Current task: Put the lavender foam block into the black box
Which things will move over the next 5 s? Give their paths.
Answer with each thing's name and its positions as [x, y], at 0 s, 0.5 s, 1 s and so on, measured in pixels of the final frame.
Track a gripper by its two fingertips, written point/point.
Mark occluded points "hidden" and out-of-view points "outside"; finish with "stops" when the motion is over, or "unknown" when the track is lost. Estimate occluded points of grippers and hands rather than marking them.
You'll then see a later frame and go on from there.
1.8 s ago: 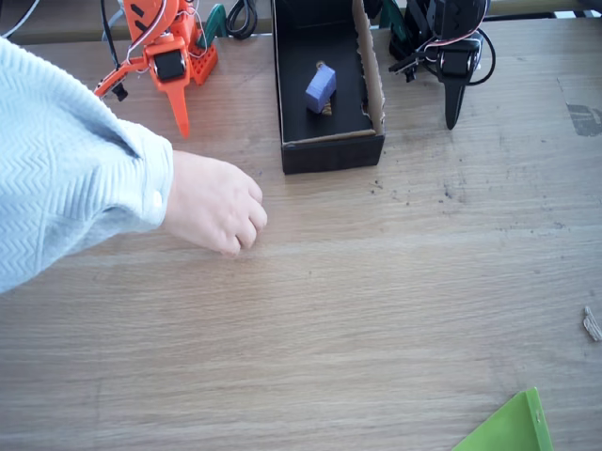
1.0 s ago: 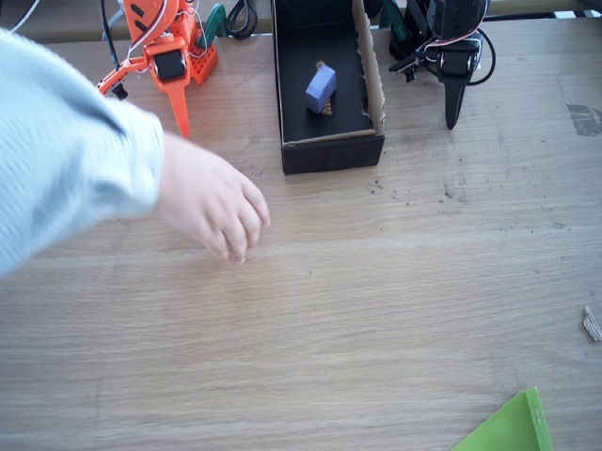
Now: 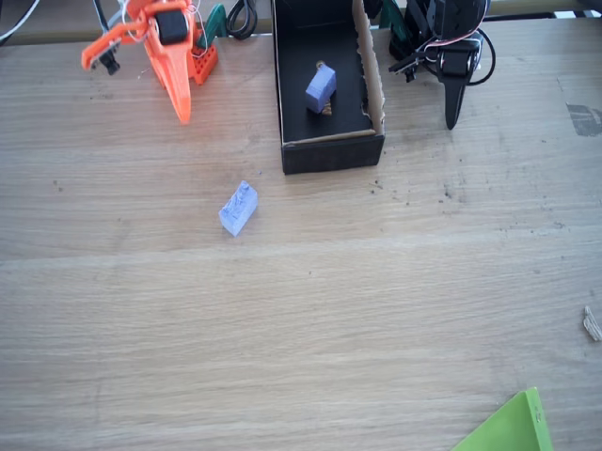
left gripper: [182, 121]/[186, 124] [171, 103]/[176, 104] [177, 110]/[182, 111] [203, 114]/[208, 115] [223, 121]/[228, 123] [215, 141]/[220, 143] [214, 143]/[231, 154] [216, 152]/[241, 167] [219, 164]/[249, 182] [220, 171]/[249, 190] [222, 175]/[250, 194]

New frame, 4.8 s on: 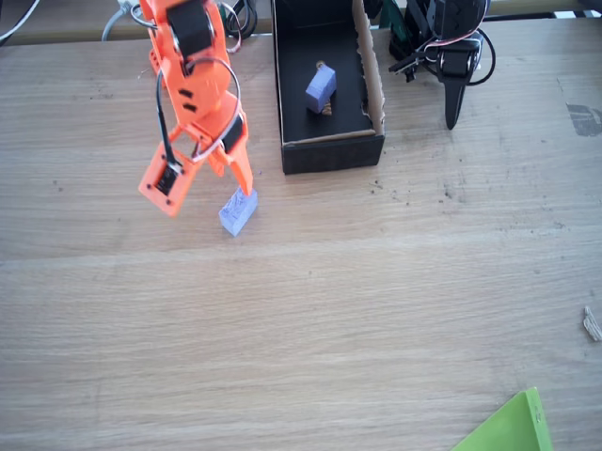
lavender foam block: [238, 209] [238, 209] [238, 209] [238, 210] [238, 210] [238, 210] [238, 210] [238, 210] [238, 210] [231, 212] [253, 154]
left gripper: [221, 176]/[248, 195] [224, 174]/[252, 193] [227, 173]/[256, 190] [229, 167]/[258, 184] [228, 170]/[258, 184] [227, 176]/[260, 189] [228, 179]/[264, 193] [229, 183]/[267, 196] [220, 196]/[246, 213] [220, 206]/[238, 219] [240, 148]/[261, 157]

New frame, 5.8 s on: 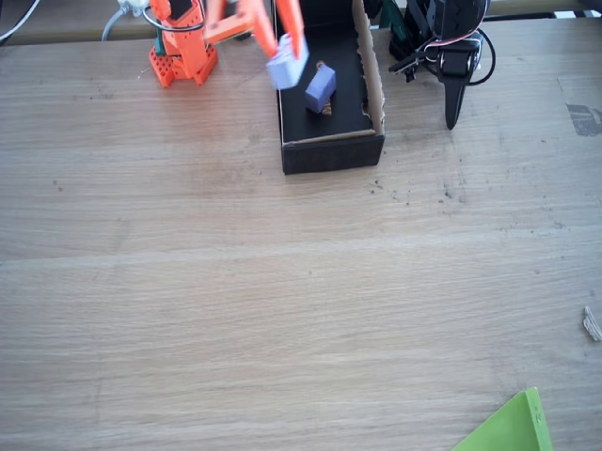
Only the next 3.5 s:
lavender foam block: [288, 61] [321, 86] [354, 111] stops
left gripper: [273, 55]/[297, 58] [294, 50]/[333, 31] [315, 45]/[368, 3] [250, 83]/[283, 59] [185, 122]/[198, 115] [157, 151]/[159, 155] [167, 141]/[169, 145] [167, 138]/[169, 141]

